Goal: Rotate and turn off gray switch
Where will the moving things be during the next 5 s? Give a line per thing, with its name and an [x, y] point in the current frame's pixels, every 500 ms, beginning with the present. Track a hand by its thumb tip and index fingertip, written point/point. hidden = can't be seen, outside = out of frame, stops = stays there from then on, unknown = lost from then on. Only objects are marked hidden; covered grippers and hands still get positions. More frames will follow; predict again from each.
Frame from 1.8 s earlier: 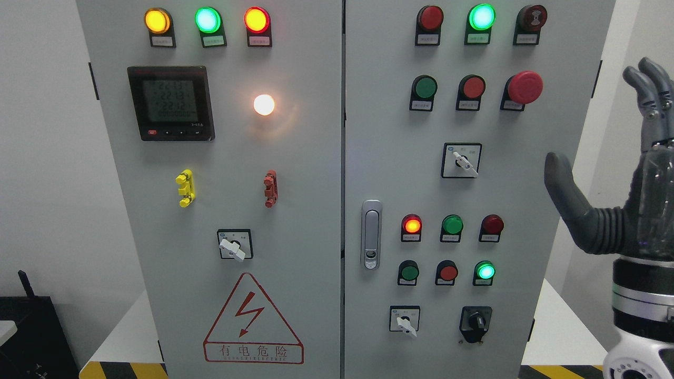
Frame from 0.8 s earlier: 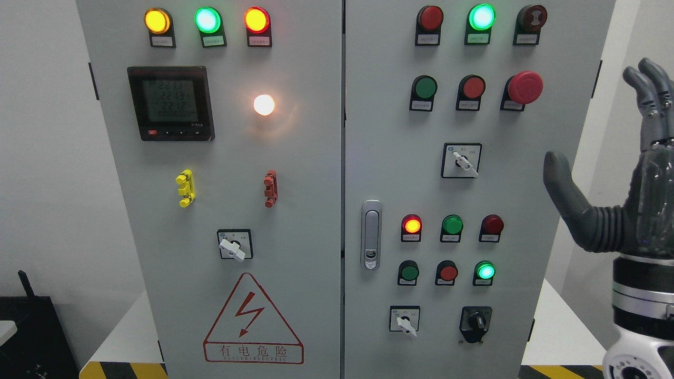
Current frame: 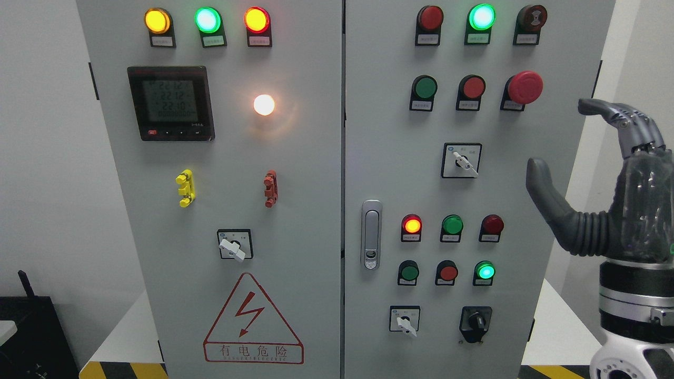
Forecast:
gray five-fingered robot hand: [535, 161]/[580, 106] [519, 171]/[552, 132] [498, 183]/[527, 157] [482, 189]/[508, 173] [474, 186]/[500, 176] [472, 178]/[499, 172] [470, 171]/[498, 168] [470, 170]/[498, 167] [456, 171]/[484, 167] [447, 172]/[476, 168] [445, 168]/[473, 167]

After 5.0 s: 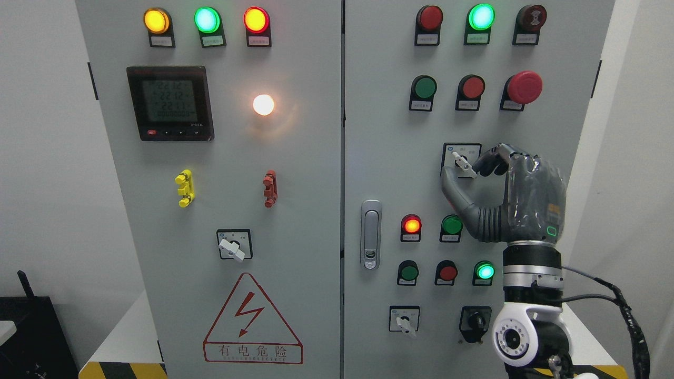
gray five-fingered robot hand: [445, 168]/[473, 167] [447, 167]/[473, 167] [446, 167]/[472, 167] [445, 167]/[472, 167] [446, 165]/[472, 167] [447, 163]/[472, 167] [448, 161]/[472, 167] [449, 159]/[472, 168] stops

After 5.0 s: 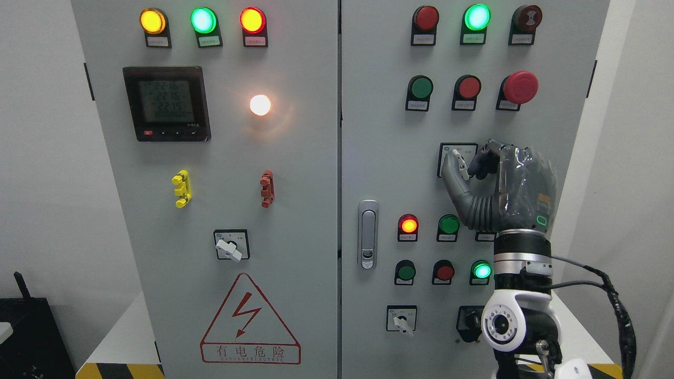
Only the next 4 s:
gray five-fingered robot hand: [449, 155]/[469, 172] [450, 154]/[468, 175] [452, 154]/[468, 177] [454, 154]/[469, 176] [459, 154]/[475, 176] [463, 165]/[481, 175] [463, 183]/[484, 173] [462, 212]/[488, 163] [467, 226]/[502, 159]

